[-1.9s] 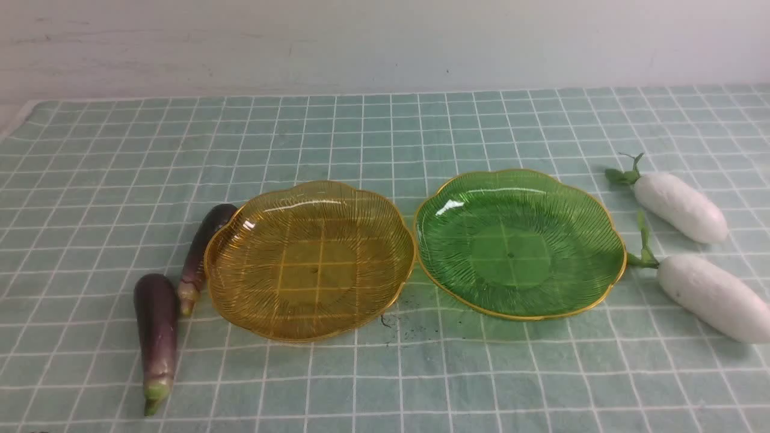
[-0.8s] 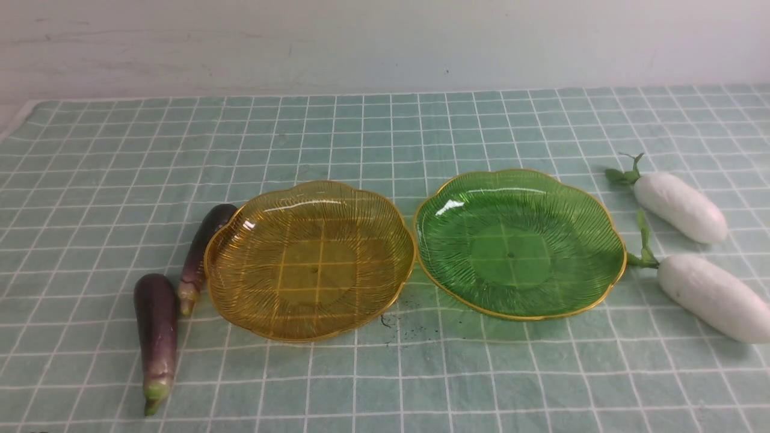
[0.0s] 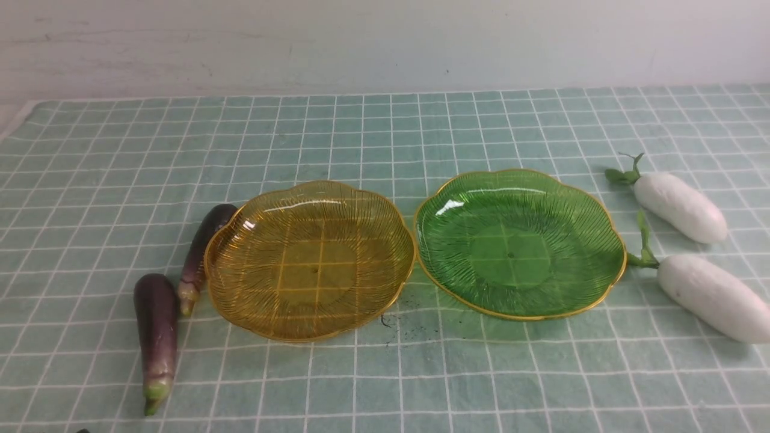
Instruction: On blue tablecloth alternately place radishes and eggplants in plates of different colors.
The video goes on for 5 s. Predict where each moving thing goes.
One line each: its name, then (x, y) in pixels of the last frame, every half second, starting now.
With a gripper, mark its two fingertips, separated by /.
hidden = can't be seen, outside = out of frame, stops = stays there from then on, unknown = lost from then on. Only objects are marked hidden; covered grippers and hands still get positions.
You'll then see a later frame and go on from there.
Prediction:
white radish with green leaves: (710, 293) (710, 293) (710, 293) (710, 293) (708, 293) (689, 276) (621, 208) (540, 211) (500, 244) (492, 250) (482, 250)
robot's left gripper: outside (99, 408)/(99, 408) outside outside outside stops
robot's right gripper: outside (765, 403)/(765, 403) outside (727, 286)/(739, 284) (688, 299)/(735, 280) (684, 327)/(722, 307) (649, 218)/(696, 221) (490, 244)/(525, 245) (472, 253)/(519, 255) (578, 192)/(625, 177) (659, 213)/(706, 193)

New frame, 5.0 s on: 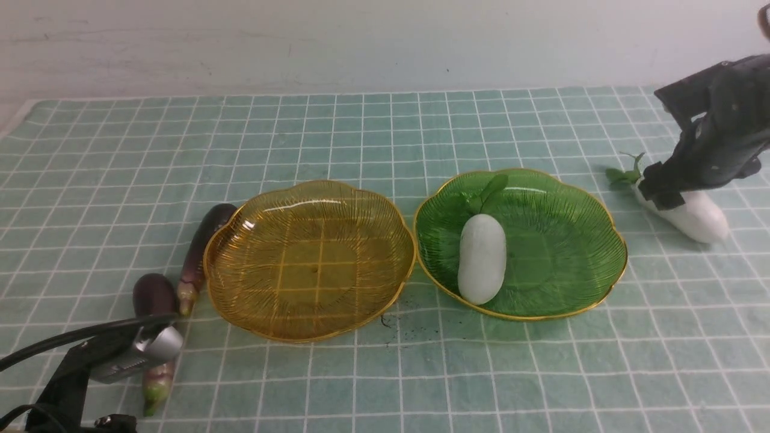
white radish with green leaves: (676, 204) (683, 189) (625, 206) (551, 231) (521, 241) stops
purple eggplant with green stem: (156, 337) (156, 337) (156, 337) (156, 337) (156, 337) (156, 337) (156, 337) (158, 333) (139, 335) (136, 242) (267, 251)
robot's left gripper: outside outside outside outside outside (151, 318)/(188, 312) (151, 336)/(188, 327) (132, 355)/(170, 353) (133, 377)/(158, 376) (119, 284)/(148, 280) (298, 273)/(320, 271)
robot's right gripper: (659, 213)/(706, 193) (664, 231)/(700, 216) (604, 179)/(642, 183) (519, 249)/(562, 238) (517, 202)/(572, 198) (722, 307)/(761, 292) outside outside outside outside outside

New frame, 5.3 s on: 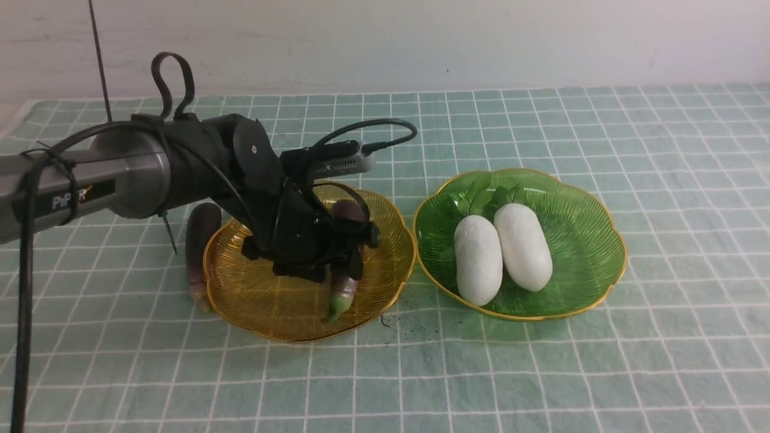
dark eggplant with yellowish stem: (202, 253) (202, 253) (202, 253) (202, 253) (185, 234) (209, 235) (268, 260) (288, 277) (268, 279) stops
robot's left gripper: (329, 277)/(364, 274) (277, 216)/(318, 214) (149, 219)/(190, 206) (183, 229)/(218, 211) (168, 198)/(198, 189) (220, 176)/(250, 172) (308, 243)/(341, 244) (308, 204)/(347, 204) (326, 188)/(327, 188) (325, 192)/(325, 192) (323, 196)/(323, 196)

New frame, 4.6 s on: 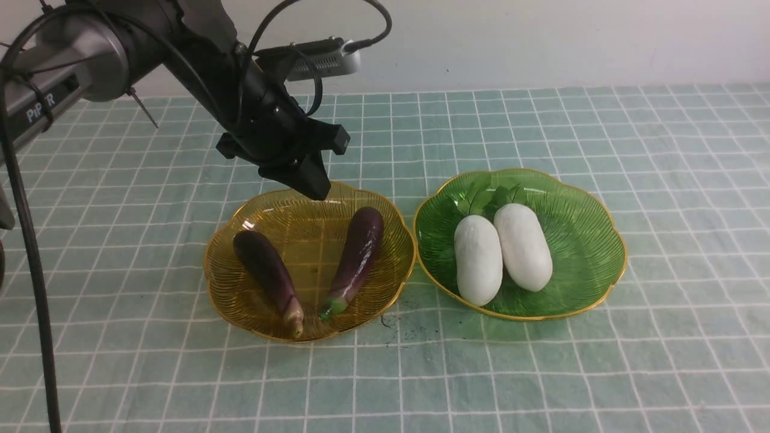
robot's left gripper: (324, 195)/(324, 195) (324, 192)/(324, 192) (312, 83)/(312, 83) (172, 21)/(172, 21) (116, 275)/(116, 275) (113, 343)/(113, 343) (118, 371)/(118, 371) (42, 431)/(42, 431) outside stops

